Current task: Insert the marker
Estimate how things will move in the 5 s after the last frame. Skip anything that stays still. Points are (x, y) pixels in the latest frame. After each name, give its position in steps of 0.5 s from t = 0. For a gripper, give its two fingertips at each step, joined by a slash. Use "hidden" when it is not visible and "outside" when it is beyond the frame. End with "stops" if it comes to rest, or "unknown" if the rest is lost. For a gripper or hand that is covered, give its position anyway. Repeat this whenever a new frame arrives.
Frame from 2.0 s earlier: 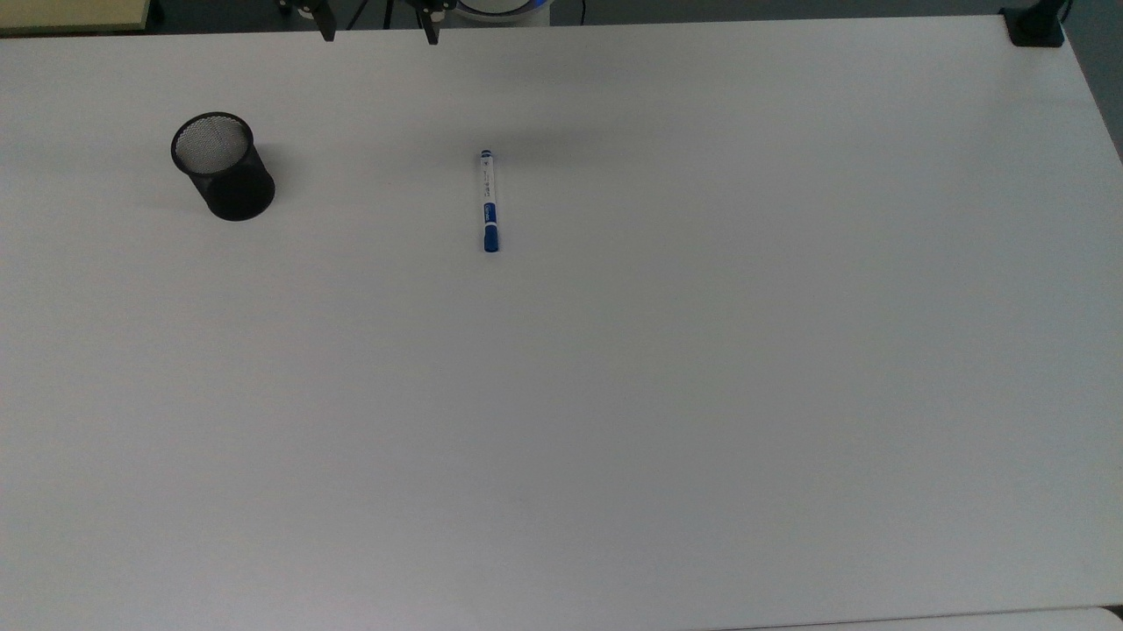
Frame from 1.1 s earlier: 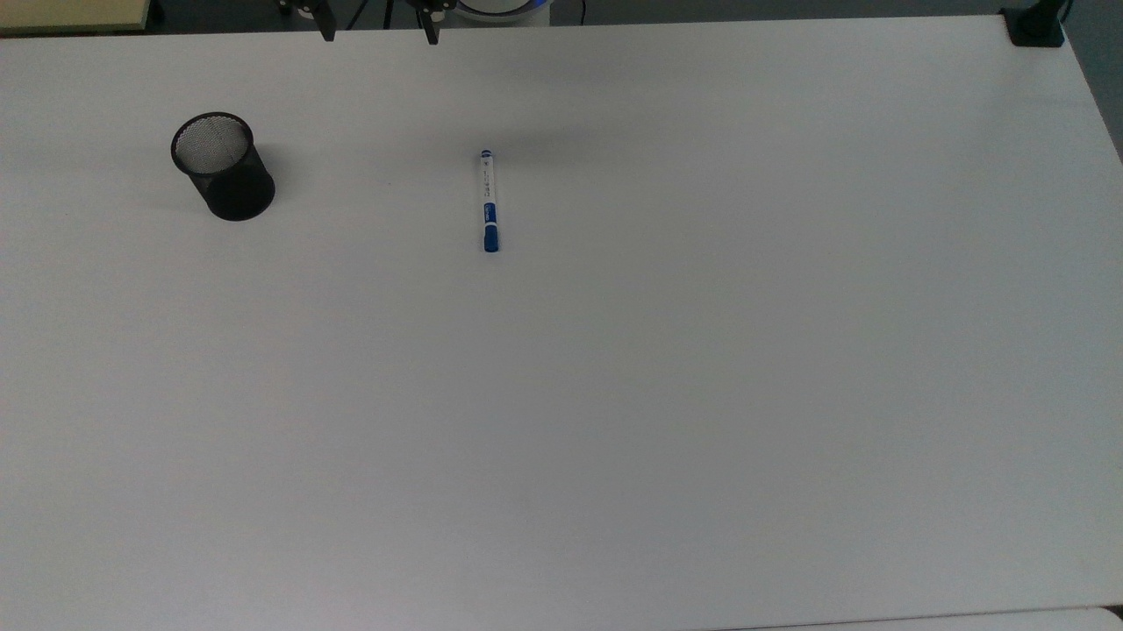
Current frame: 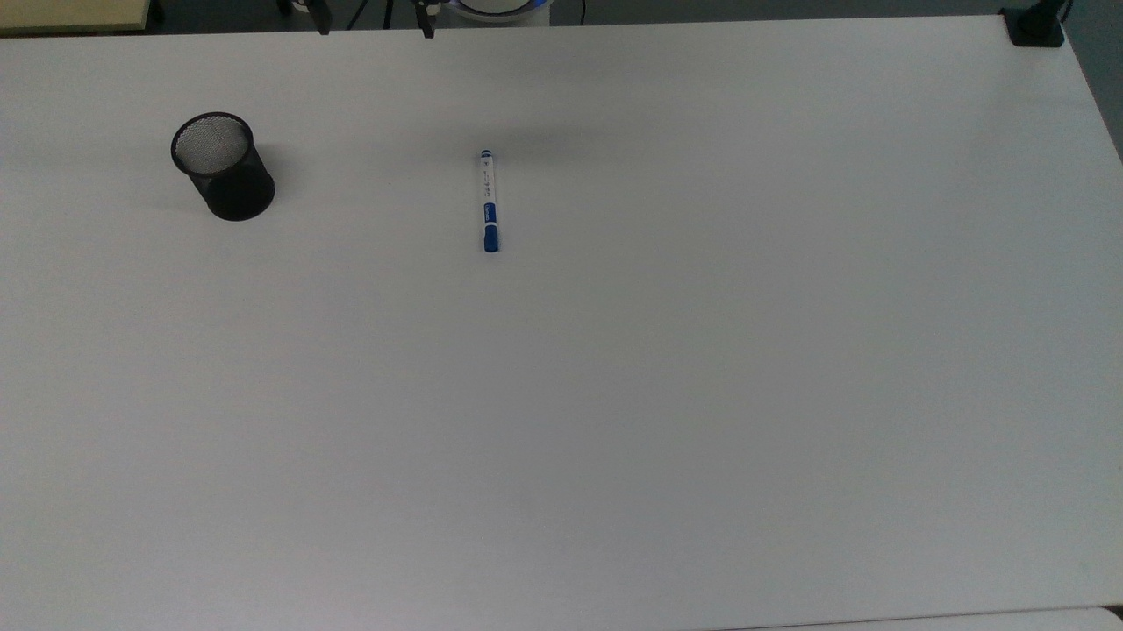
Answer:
blue and white marker: (490, 202) (490, 202) (490, 202) (490, 202) (490, 202) (490, 202) (495, 202) (482, 194) (406, 152) (276, 98) (197, 109)
gripper: (332, 31)/(426, 33) (334, 34)/(428, 35) (345, 74)/(435, 71) (397, 136)/(479, 130) (438, 179)/(502, 175) (462, 232)/(514, 232) (487, 245)/(505, 245) (484, 244)/(499, 245) (394, 191)/(411, 193) (254, 124)/(271, 127) (152, 127)/(168, 131)

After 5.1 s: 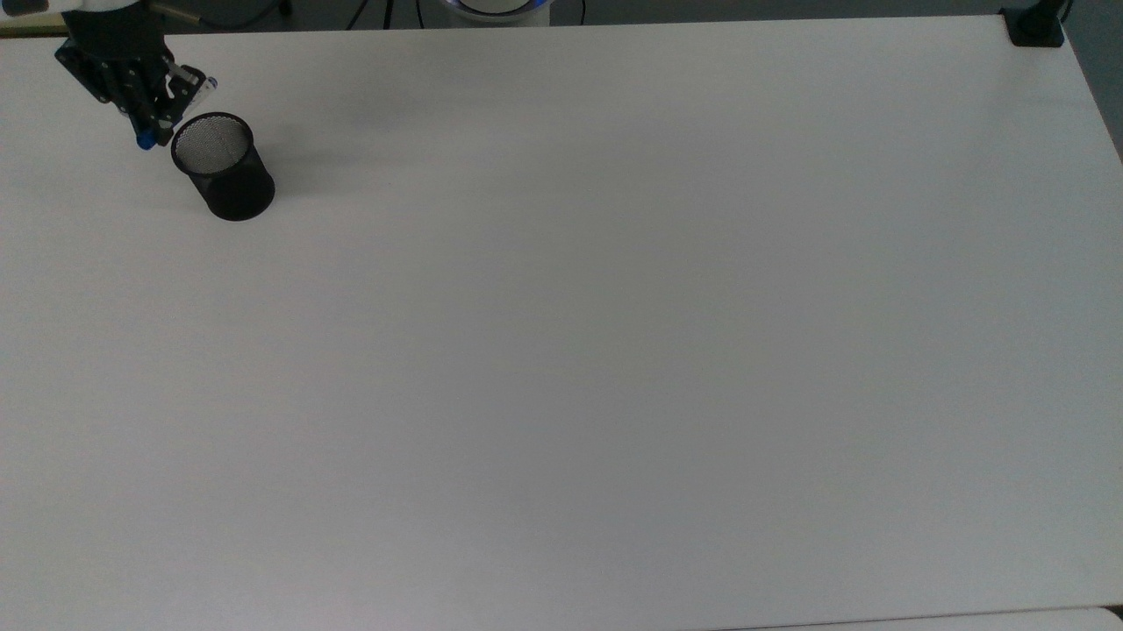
blue and white marker: (177, 112) (164, 138) (173, 153) (180, 146) (174, 146) (172, 163) (191, 180) (201, 181) (213, 177) stops
gripper: (146, 144)/(162, 148) (132, 167)/(147, 172) (144, 189)/(159, 194) (152, 181)/(167, 186) (144, 182)/(159, 186) (143, 198)/(158, 203) (163, 215)/(179, 219) (176, 219)/(191, 222) (175, 214)/(204, 221) (137, 174)/(204, 192) (207, 86)/(292, 91)

